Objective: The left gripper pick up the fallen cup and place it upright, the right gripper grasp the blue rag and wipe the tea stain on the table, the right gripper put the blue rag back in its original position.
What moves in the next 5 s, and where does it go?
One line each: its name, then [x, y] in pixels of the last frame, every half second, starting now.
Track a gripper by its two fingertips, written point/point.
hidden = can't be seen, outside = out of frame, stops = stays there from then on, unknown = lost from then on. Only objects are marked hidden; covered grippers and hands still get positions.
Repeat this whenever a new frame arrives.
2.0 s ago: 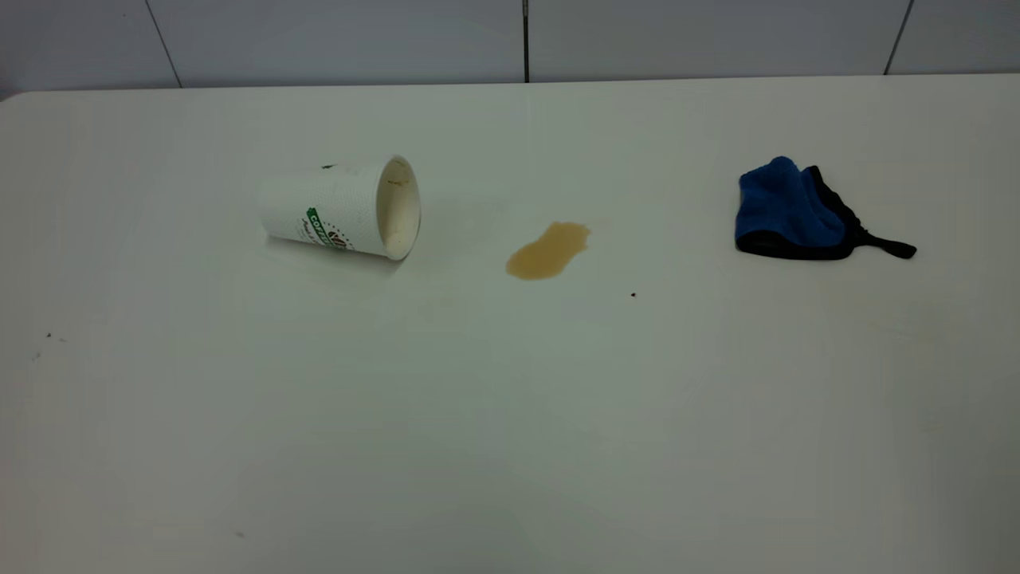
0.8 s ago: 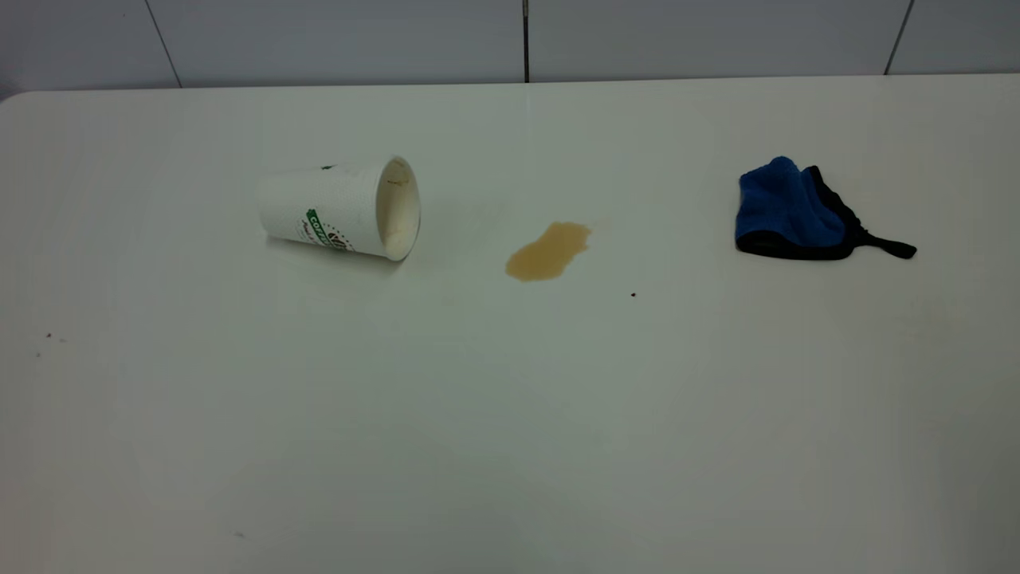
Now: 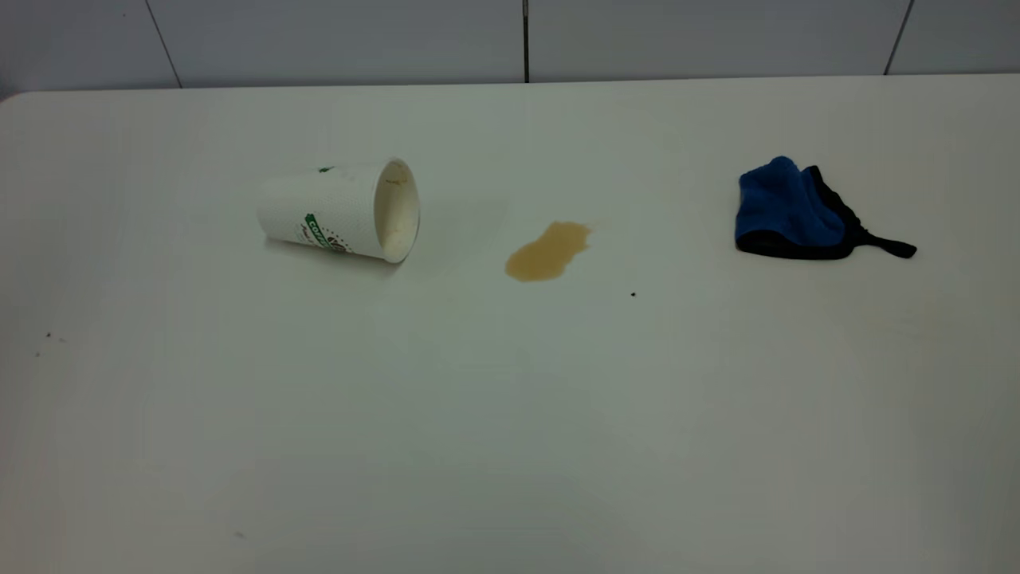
white paper cup: [341, 209] [341, 209] [341, 209] [341, 209] [341, 209] [339, 208] [326, 204] [340, 144] [367, 62] [357, 105] [348, 148]
robot's left gripper: outside outside outside [268, 49]/[334, 101] [357, 146]/[413, 188] [339, 145]/[389, 190] [324, 149]/[360, 182] [328, 90]/[328, 91] [310, 18]/[311, 19] [294, 73]/[294, 73] [308, 132]/[309, 133]

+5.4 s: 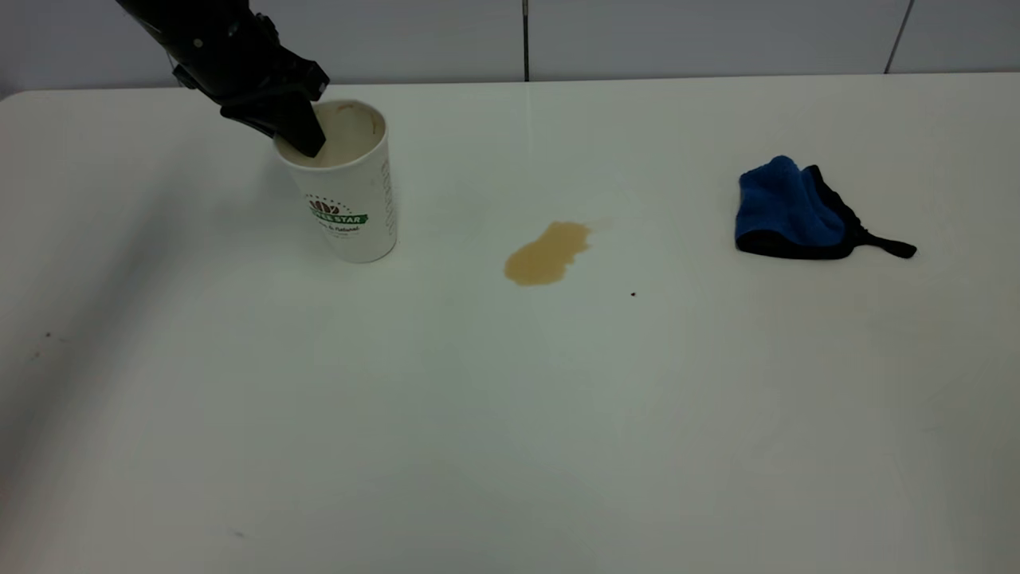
robot's left gripper: [313, 143]/[317, 143] [293, 136]/[339, 143] outside outside outside outside outside outside stops

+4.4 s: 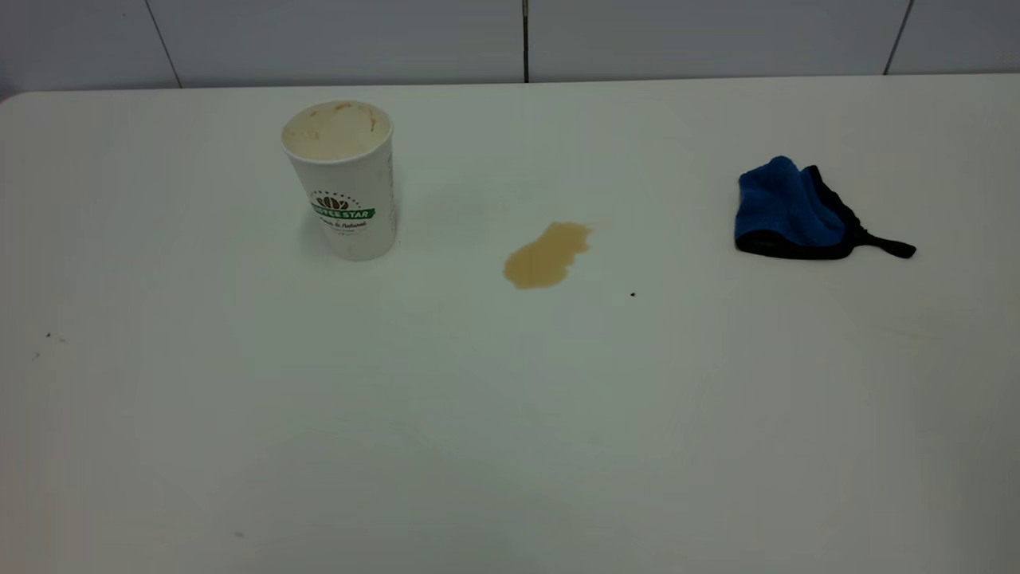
blue rag with black trim: [800, 215] [800, 215] [800, 215] [800, 215] [782, 218] [753, 223] [648, 250] [552, 276] [560, 269] [668, 230] [713, 217]
robot's right gripper: outside outside [887, 68]/[974, 60] [798, 172]/[863, 162] [781, 195]/[839, 182] [782, 206]/[790, 203] [642, 225]/[649, 222] [508, 261]/[515, 257] [516, 244]/[522, 240] [666, 218]/[673, 216] [527, 256]/[535, 254]

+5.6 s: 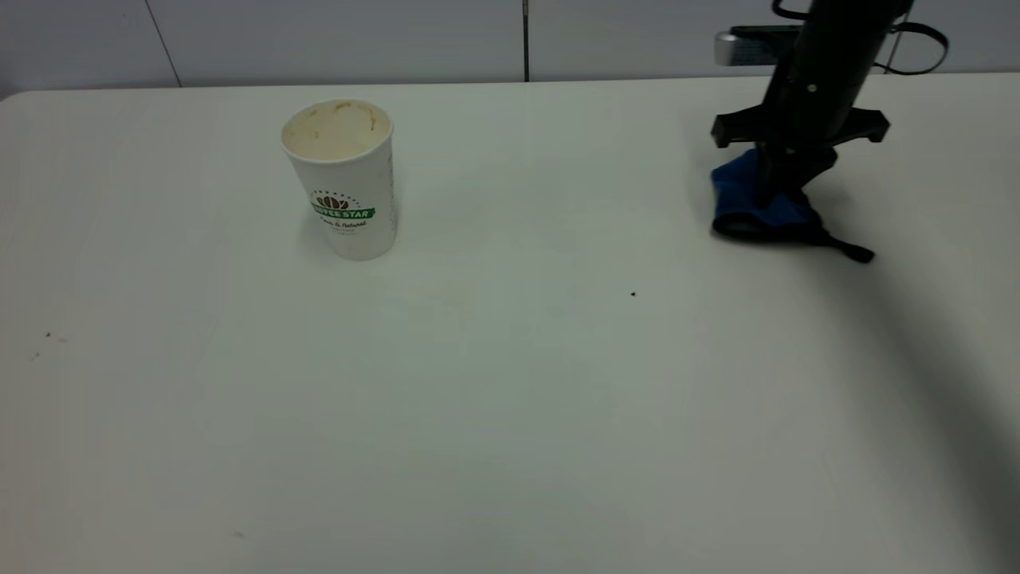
blue rag with black trim: [767, 203] [802, 204] [837, 206] stops
robot's right gripper: [761, 197]/[768, 197] [834, 195]/[852, 195] [830, 88]/[892, 86] outside outside outside outside outside outside outside outside

